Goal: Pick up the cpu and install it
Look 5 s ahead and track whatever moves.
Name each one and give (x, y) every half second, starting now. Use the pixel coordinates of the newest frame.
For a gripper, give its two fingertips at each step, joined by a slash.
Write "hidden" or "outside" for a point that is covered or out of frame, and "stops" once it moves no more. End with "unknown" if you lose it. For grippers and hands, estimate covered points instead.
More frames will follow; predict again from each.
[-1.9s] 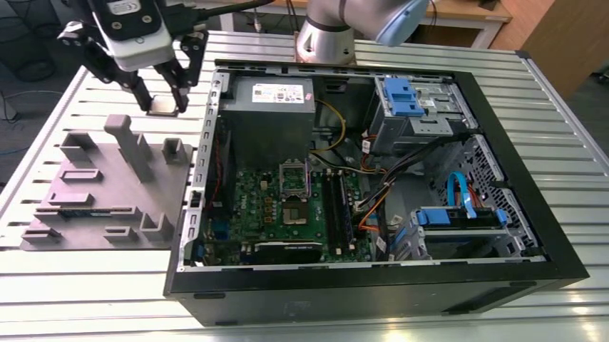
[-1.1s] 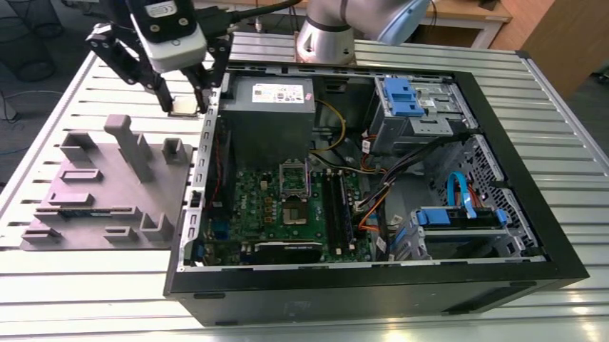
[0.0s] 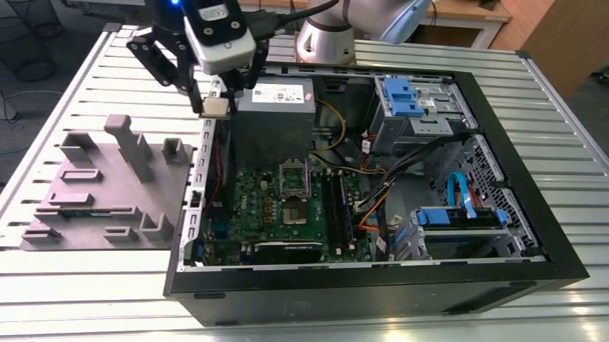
square silver CPU chip: (215, 107) (228, 108) (241, 109) (247, 109) (248, 109) (251, 109) (253, 109) (256, 109) (259, 109) (263, 109) (266, 110)
gripper: (236, 115)/(204, 114) (248, 115)/(217, 114) (260, 115)/(229, 115) (266, 115)/(235, 115) (268, 115)/(236, 115) (268, 115)/(237, 115) (271, 115)/(240, 115) (274, 115)/(243, 115) (278, 115)/(247, 115) (282, 115)/(251, 115) (285, 115)/(254, 115)

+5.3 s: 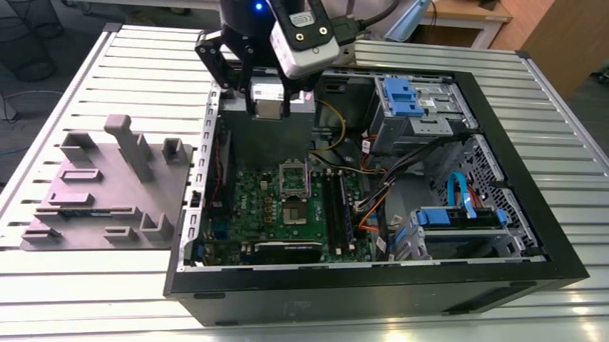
square silver CPU chip: (268, 110) (272, 110) (275, 110) (278, 110) (282, 110) (285, 110) (287, 110) stops
gripper: (287, 115)/(256, 115) (290, 115)/(259, 115) (293, 115)/(263, 115) (297, 116)/(266, 115) (300, 116)/(270, 115) (303, 116)/(272, 115) (306, 116)/(275, 115) stops

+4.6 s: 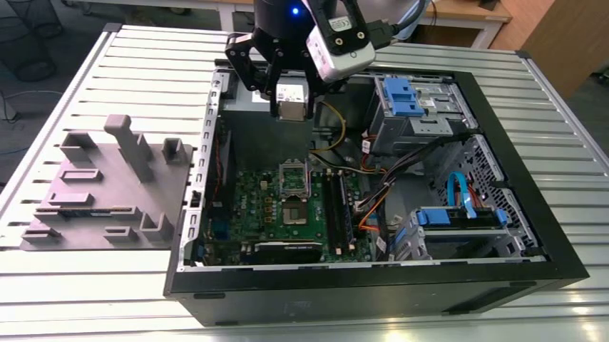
square silver CPU chip: (291, 111) (291, 112) (291, 114) (291, 118) (291, 124) (290, 130) (290, 138) (290, 146) (289, 153) stops
gripper: (310, 117)/(279, 116) (310, 117)/(279, 116) (309, 119)/(279, 119) (309, 124)/(279, 123) (309, 129)/(279, 129) (308, 135)/(279, 134) (308, 141)/(280, 141) (308, 151)/(280, 151) (308, 159)/(280, 159) stops

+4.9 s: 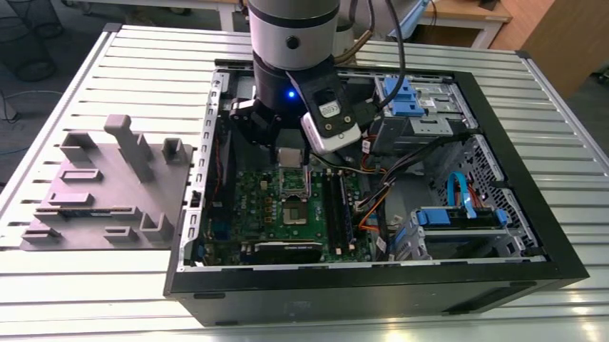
square silver CPU chip: (289, 158) (289, 158) (289, 159) (289, 162) (289, 166) (288, 171) (288, 174) (288, 178) (288, 180) (288, 183) (287, 186)
gripper: (307, 163)/(280, 163) (307, 163)/(280, 163) (307, 164)/(280, 164) (307, 168)/(280, 167) (306, 171)/(280, 171) (306, 176)/(280, 176) (306, 180)/(280, 180) (305, 183)/(280, 183) (305, 185)/(280, 185) (305, 188)/(280, 188) (305, 191)/(280, 191)

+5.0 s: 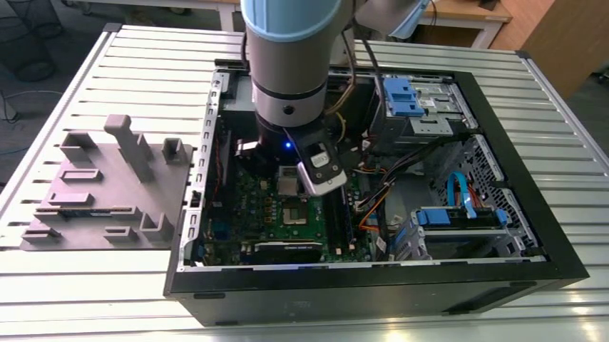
square silver CPU chip: (287, 186) (287, 191) (287, 197) (288, 202) (291, 205) (292, 206) (292, 208) stops
gripper: (305, 191)/(280, 191) (304, 195)/(280, 195) (304, 201)/(280, 201) (305, 207)/(280, 207) (307, 209)/(283, 209) (310, 211)/(286, 211) stops

